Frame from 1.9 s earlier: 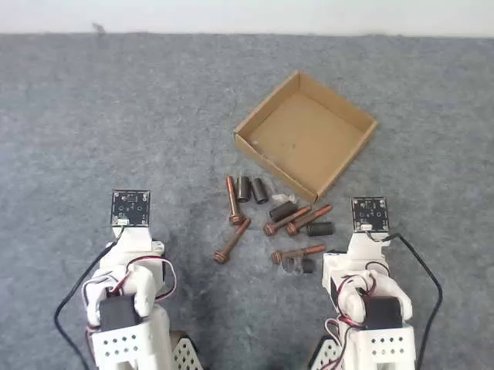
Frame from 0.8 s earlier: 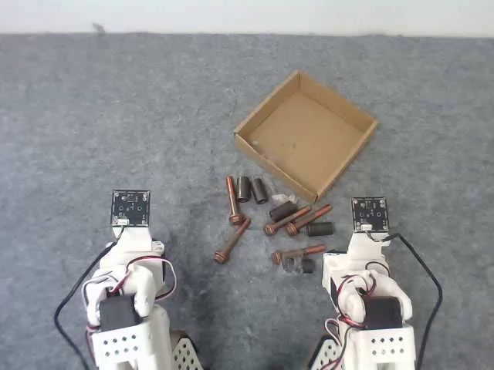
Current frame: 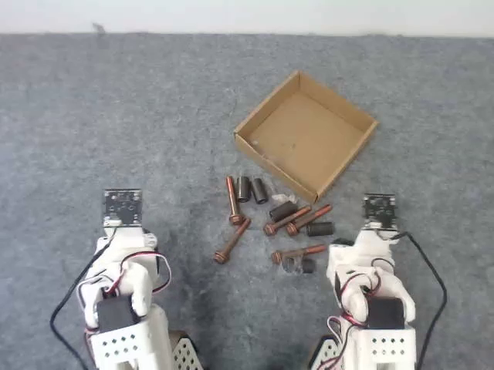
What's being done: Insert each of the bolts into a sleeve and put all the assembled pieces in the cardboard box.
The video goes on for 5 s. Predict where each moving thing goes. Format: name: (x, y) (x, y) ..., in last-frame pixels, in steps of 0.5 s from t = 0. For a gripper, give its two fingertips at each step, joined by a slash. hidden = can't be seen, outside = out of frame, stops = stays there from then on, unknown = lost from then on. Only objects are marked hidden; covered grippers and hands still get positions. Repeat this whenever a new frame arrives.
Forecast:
left gripper: (144, 248)/(150, 248) (140, 247)/(146, 247) (142, 225)/(148, 225) (152, 239)/(169, 239) (147, 239)/(175, 240) (146, 239)/(174, 240) stops
right gripper: (342, 250)/(348, 251) (350, 246)/(357, 247) (347, 247)/(354, 248) (351, 248)/(357, 249) (354, 256)/(361, 254) (336, 261)/(345, 254) (320, 247)/(336, 230) (315, 240)/(329, 217) (314, 240)/(327, 217) (313, 240)/(326, 217) (318, 239)/(330, 217)

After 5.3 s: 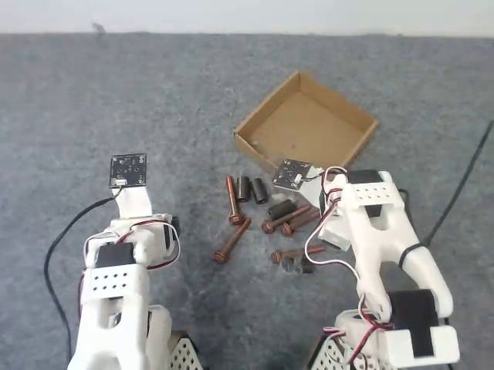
copper flange bolt: (232, 241) (232, 241) (232, 241) (232, 241) (232, 241) hidden hidden hidden (221, 219) (224, 216) (226, 214)
left gripper: (143, 239)/(171, 239) (143, 239)/(171, 239) (143, 239)/(171, 239) (147, 233)/(175, 236) (152, 227)/(179, 233) (205, 234)/(228, 246) (225, 240)/(248, 253) (206, 228)/(232, 236) (200, 216)/(226, 218) (204, 211)/(230, 210) (205, 207)/(231, 204)
right gripper: (321, 238)/(332, 217) (325, 233)/(333, 218) (326, 234)/(333, 221) (332, 230)/(341, 219) (339, 227)/(350, 217) stops

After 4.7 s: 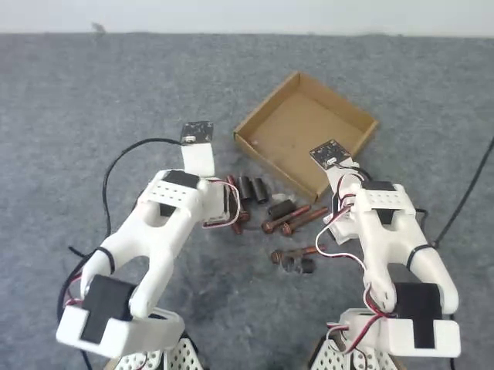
copper flange bolt: (226, 214) (226, 214) (227, 214) (222, 217) (214, 219) (206, 220) (200, 222) (186, 221) (178, 219) stops
left gripper: (207, 210)/(232, 207) (204, 205)/(230, 201) (215, 213)/(237, 208) (212, 212)/(225, 207) (206, 212)/(217, 209) (199, 212)/(209, 210) (194, 212)/(203, 210) (180, 211)/(189, 209) (171, 209)/(181, 207) stops
right gripper: (342, 225)/(354, 217) (342, 225)/(354, 217) (342, 225)/(354, 217) (342, 225)/(354, 217) (342, 225)/(354, 217) (342, 225)/(354, 217) (342, 225)/(354, 217) (348, 213)/(360, 205) (357, 183)/(370, 176) (352, 148)/(365, 141) (321, 120)/(334, 114)

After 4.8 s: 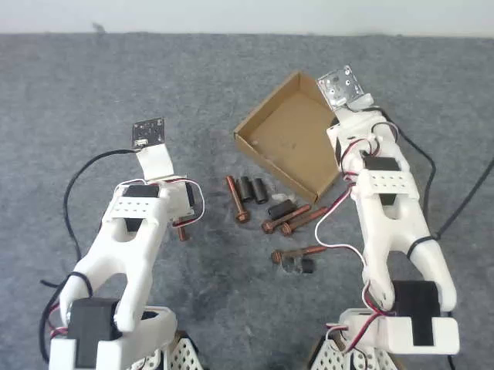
copper flange bolt: (178, 218) (178, 218) (178, 218) (178, 217) (178, 217) (179, 212) (190, 189) (206, 149) (222, 156) (229, 166) (231, 172)
dark metal sleeve: hidden (287, 100) (284, 119) (279, 150) (255, 195) (247, 205) (246, 206) (246, 206) (246, 206) (244, 209) (242, 211)
left gripper: (171, 208)/(181, 206) (171, 208)/(181, 206) (171, 208)/(181, 205) (171, 207)/(181, 204) (171, 207)/(181, 204) (173, 202)/(182, 200) (184, 177)/(194, 176) (201, 139)/(211, 139) (217, 148)/(227, 150) (224, 160)/(234, 162) (227, 167)/(237, 169)
right gripper: (337, 129)/(350, 122) (296, 108)/(310, 103) (276, 118)/(291, 114) (271, 150)/(287, 145) (247, 198)/(262, 190) (239, 209)/(254, 200) (239, 210)/(253, 200) (239, 210)/(253, 200) (239, 210)/(253, 200) (237, 213)/(251, 203) (235, 215)/(249, 205)

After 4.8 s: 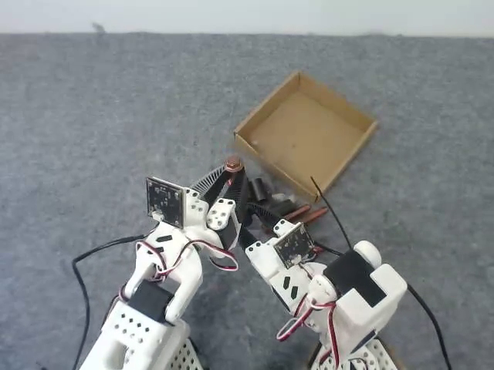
copper flange bolt: (232, 172) (230, 173) (227, 173) (229, 176) (232, 184) (233, 191) (236, 199) (241, 208) (243, 209) (247, 208) (252, 203)
dark metal sleeve: (242, 211) (242, 211) (242, 211) (242, 211) (242, 211) (242, 212) (242, 212) (242, 211) (244, 210) (247, 207) (252, 202)
left gripper: (228, 167)/(239, 170) (225, 167)/(235, 169) (221, 166)/(231, 168) (222, 168)/(233, 171) (225, 176)/(236, 179) (226, 185)/(237, 187) (224, 188)/(245, 193) (212, 188)/(237, 193) (183, 184)/(196, 185) (166, 187)/(171, 186) (167, 202)/(173, 201)
right gripper: (235, 215)/(249, 205) (235, 215)/(249, 205) (235, 215)/(249, 205) (235, 215)/(249, 205) (235, 215)/(249, 205) (235, 215)/(249, 205) (235, 215)/(249, 205) (236, 214)/(250, 205) (237, 213)/(251, 203) (240, 210)/(254, 201) (245, 205)/(260, 197)

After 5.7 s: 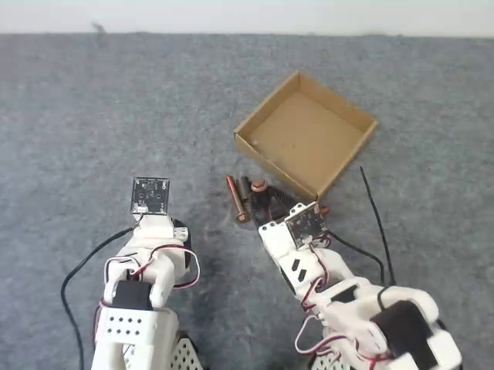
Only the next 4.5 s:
copper flange bolt: (259, 197) (291, 171) (319, 146) (331, 138) (329, 152) (329, 153) hidden hidden hidden (329, 153)
dark metal sleeve: (259, 195) (291, 167) (319, 140) (332, 126) hidden hidden hidden hidden hidden (330, 147)
left gripper: (169, 222)/(175, 222) (169, 222)/(175, 222) (169, 222)/(175, 222) (169, 221)/(175, 221) (168, 215)/(174, 215) (168, 215)/(174, 215) (166, 214)/(172, 214) stops
right gripper: (252, 197)/(268, 190) (283, 168)/(299, 164) (311, 141)/(327, 139) (324, 130)/(339, 130) (322, 146)/(339, 147) (318, 141)/(342, 142) (293, 152)/(318, 150) (271, 170)/(296, 164) (261, 182)/(285, 174) (253, 192)/(276, 183)

